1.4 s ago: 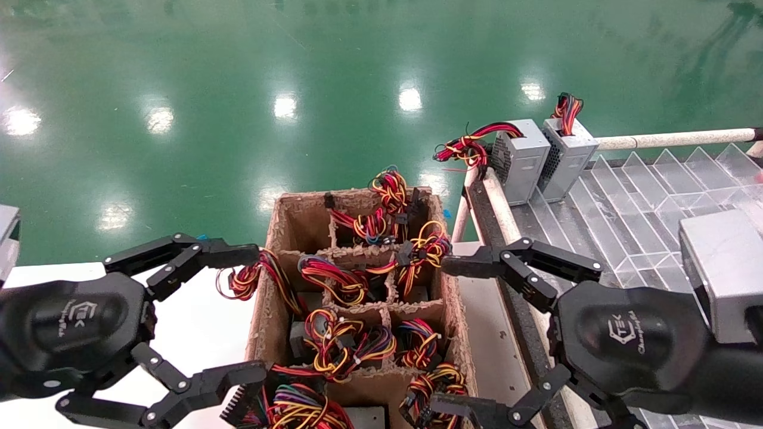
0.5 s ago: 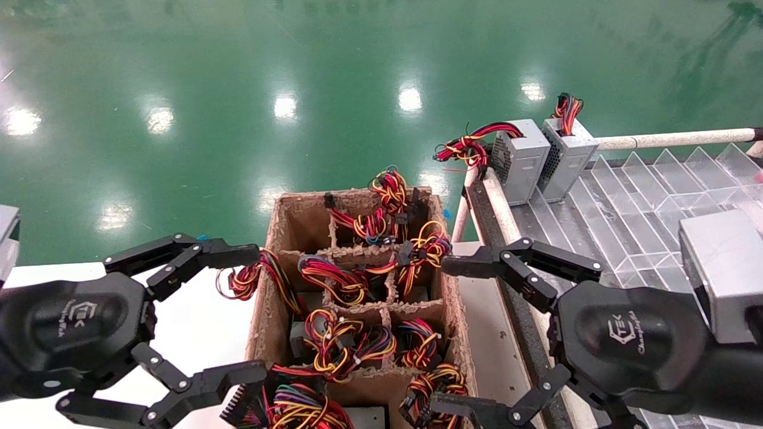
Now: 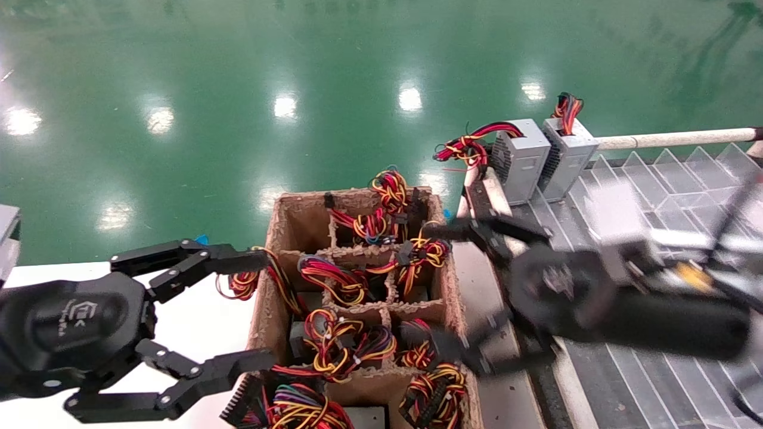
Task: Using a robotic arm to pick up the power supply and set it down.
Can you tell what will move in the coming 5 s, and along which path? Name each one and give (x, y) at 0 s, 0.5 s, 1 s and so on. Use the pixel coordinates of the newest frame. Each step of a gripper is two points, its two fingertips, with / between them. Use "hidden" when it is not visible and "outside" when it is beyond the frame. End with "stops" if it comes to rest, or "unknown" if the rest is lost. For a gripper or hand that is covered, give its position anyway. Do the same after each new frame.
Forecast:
gray power supply with colored cables: (354, 248) (354, 248) (354, 248) (354, 248) (354, 248) (354, 248) (354, 248) (354, 248) (346, 240) (340, 187) (371, 108)
robot's left gripper: (243, 338)/(242, 244) (254, 314)/(253, 259) (259, 293)/(259, 277) stops
robot's right gripper: (409, 308)/(424, 233) (345, 214)/(368, 167) (322, 220)/(344, 177) (322, 228)/(342, 188) (320, 227)/(332, 201) (316, 217)/(321, 206) (302, 199)/(306, 190) (289, 200)/(293, 191) (299, 132)/(304, 123) (299, 1)/outside outside

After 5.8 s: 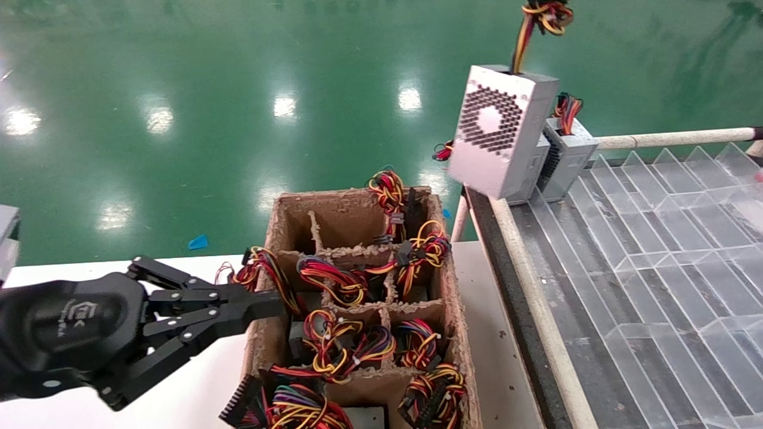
gray power supply with colored cables: (502, 130) (600, 148) (634, 162) (595, 164) (576, 164) (542, 176) (540, 185) (537, 193) stops
robot's right gripper: outside outside outside outside outside (592, 5)/outside (559, 36)/(568, 31) (537, 49)/(547, 44) (518, 51)/(535, 40) (484, 64)/(514, 37) (464, 104)/(499, 64)

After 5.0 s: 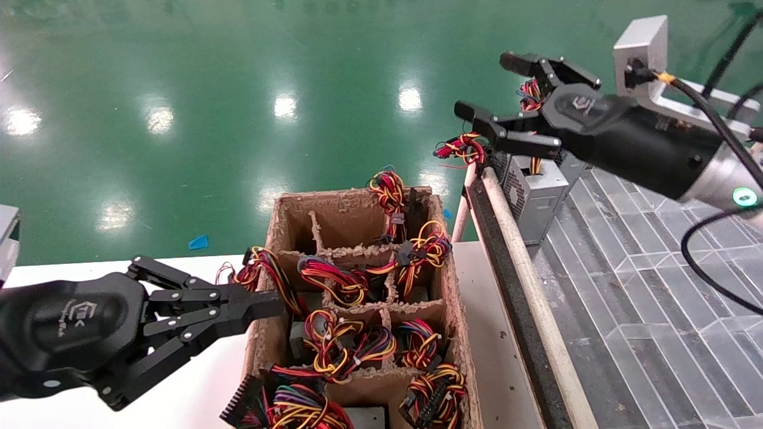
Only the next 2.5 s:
robot's left gripper: (260, 287)/(259, 282) (260, 290)/(259, 279) (256, 308)/(255, 263) (245, 333)/(244, 246) (237, 345)/(237, 239) (237, 346)/(236, 239)
robot's right gripper: (464, 104)/(499, 64) (452, 166)/(480, 114) (443, 283)/(460, 204) (443, 409)/(447, 296) (443, 400)/(448, 290) (443, 392)/(449, 284)

